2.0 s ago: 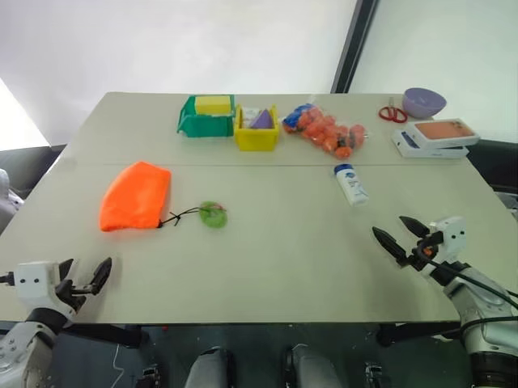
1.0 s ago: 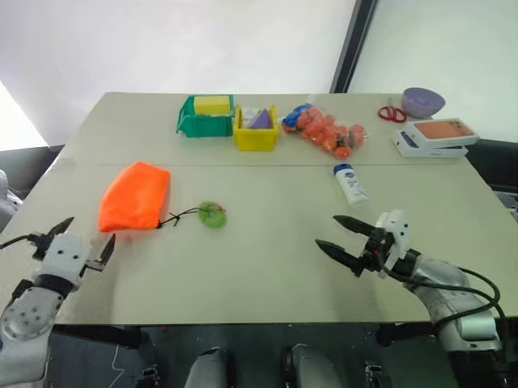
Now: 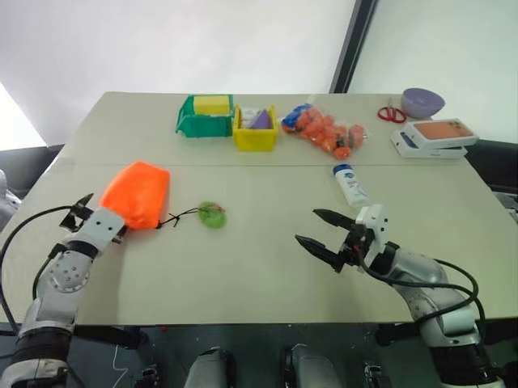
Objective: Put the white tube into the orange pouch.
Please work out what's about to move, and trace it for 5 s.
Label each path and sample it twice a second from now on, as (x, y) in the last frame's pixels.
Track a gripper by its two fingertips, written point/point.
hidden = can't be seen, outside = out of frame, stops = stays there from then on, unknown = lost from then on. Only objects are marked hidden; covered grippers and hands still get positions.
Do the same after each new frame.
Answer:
orange drawstring pouch: (135, 197) (134, 196) (155, 189) (198, 201) (211, 211) stops
white tube with blue cap: (350, 185) (350, 185) (350, 185) (350, 185) (350, 185) (346, 184) (303, 222) (257, 250) (247, 242) (236, 229) hidden
green drawstring pull ring: (213, 215) (213, 215) (215, 214) (223, 214) (245, 215) stops
left gripper: (93, 193)/(129, 217) (121, 205)/(129, 213) (168, 197)/(178, 205) (213, 190)/(218, 196) (211, 214)/(216, 218) (213, 220)/(219, 224) (212, 219)/(217, 221) (216, 220)/(222, 222) (218, 220)/(223, 223) (240, 221)/(244, 223) (238, 225)/(242, 229)
right gripper: (295, 235)/(312, 210) (295, 239)/(314, 213) (311, 216)/(333, 195) (326, 202)/(353, 188) (331, 193)/(359, 187) (338, 192)/(358, 188) (304, 236)/(321, 223) (262, 268)/(277, 248) (252, 258)/(266, 238) (239, 238)/(251, 222) (224, 242)/(234, 227)

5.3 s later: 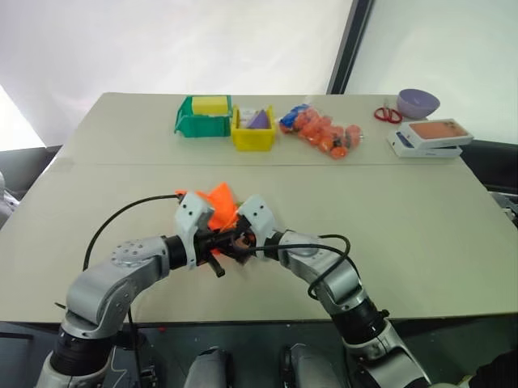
orange drawstring pouch: (212, 215) (206, 221) (199, 227) (199, 230) (208, 227) (211, 226) stops
green drawstring pull ring: (247, 214) (245, 215) (244, 216) (255, 215) (294, 209) (307, 205) (312, 197) (301, 199) (295, 195) stops
left gripper: (237, 228)/(241, 232) (213, 230)/(223, 238) (185, 232)/(202, 246) (173, 226)/(193, 243) (203, 207)/(219, 226) (236, 199)/(247, 220) (251, 198)/(257, 220) (256, 213)/(260, 233) (258, 221)/(259, 248) (256, 215)/(262, 248) (254, 211)/(265, 242)
right gripper: (215, 245)/(224, 230) (226, 237)/(235, 225) (239, 225)/(247, 217) (260, 216)/(266, 211) (300, 210)/(306, 205) (315, 206)/(321, 202) (320, 198)/(326, 194) (309, 200)/(316, 195) (303, 196)/(310, 192) stops

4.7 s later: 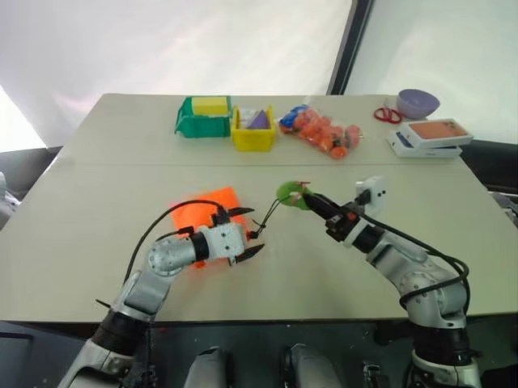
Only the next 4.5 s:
green drawstring pull ring: (295, 196) (293, 196) (292, 196) (291, 196) (289, 197) (289, 197) (299, 193) (315, 192) (310, 205) (305, 219)
left gripper: (255, 210)/(265, 244) (253, 212)/(265, 241) (248, 209)/(261, 235) (248, 207)/(261, 231) (252, 215)/(257, 224) (250, 213)/(255, 221) (239, 218)/(244, 225) (223, 225)/(231, 233) (194, 225)/(211, 238) (164, 225)/(192, 243)
right gripper: (303, 196)/(309, 193) (301, 197)/(307, 194) (300, 196)/(307, 194) (299, 197)/(305, 194) (297, 198)/(303, 195) (296, 197)/(303, 194) (307, 192)/(314, 189) (324, 190)/(332, 185) (320, 205)/(336, 195) (316, 221)/(340, 205)

